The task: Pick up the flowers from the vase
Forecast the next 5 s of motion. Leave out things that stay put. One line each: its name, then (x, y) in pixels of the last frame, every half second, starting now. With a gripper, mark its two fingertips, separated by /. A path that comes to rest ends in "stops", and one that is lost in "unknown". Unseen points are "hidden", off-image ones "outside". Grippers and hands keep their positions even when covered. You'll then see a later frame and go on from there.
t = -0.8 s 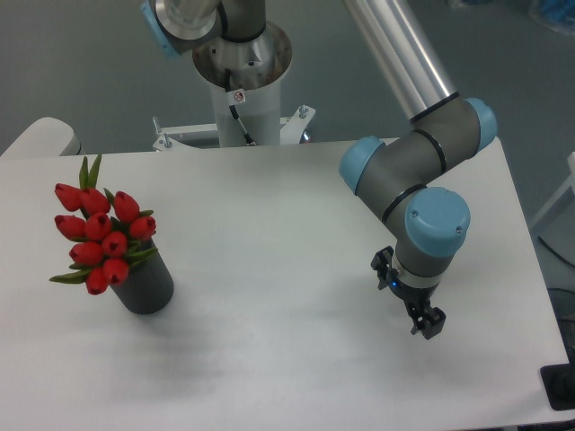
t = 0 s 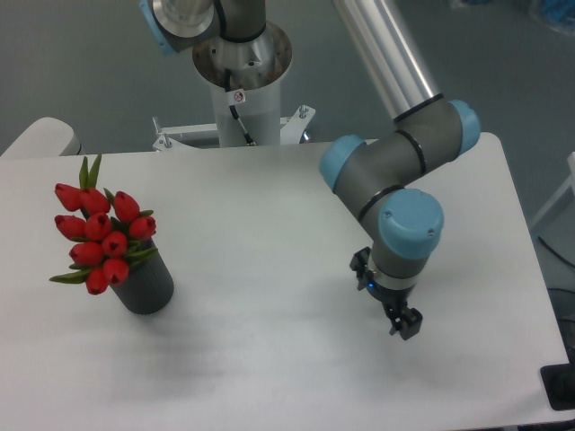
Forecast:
red tulip bouquet: (107, 237) (107, 237) (107, 237) (107, 237) (107, 237) (107, 237) (107, 237) (106, 238) (97, 231) (99, 226) (110, 223)
gripper: (392, 330)/(363, 289) (349, 316)/(317, 277) (296, 290)/(266, 251) (236, 270)/(207, 228) (176, 251)/(150, 205) (145, 255)/(123, 208) (131, 265)/(111, 216) (117, 270)/(99, 220) (105, 256)/(98, 240) (99, 245)/(95, 238) (105, 242)/(101, 234)

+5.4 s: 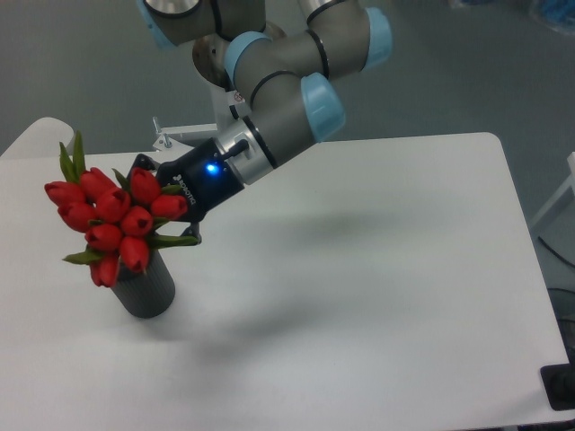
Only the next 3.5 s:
red tulip bouquet: (119, 222) (154, 215) (196, 210) (243, 225) (301, 278) (339, 320) (354, 327) (361, 331)
gripper: (112, 243)/(107, 235) (139, 239)/(133, 230) (170, 230)/(163, 220) (223, 256)/(214, 247) (304, 293)/(295, 287) (351, 320)/(347, 318) (373, 318)/(369, 315) (381, 326)/(378, 323)

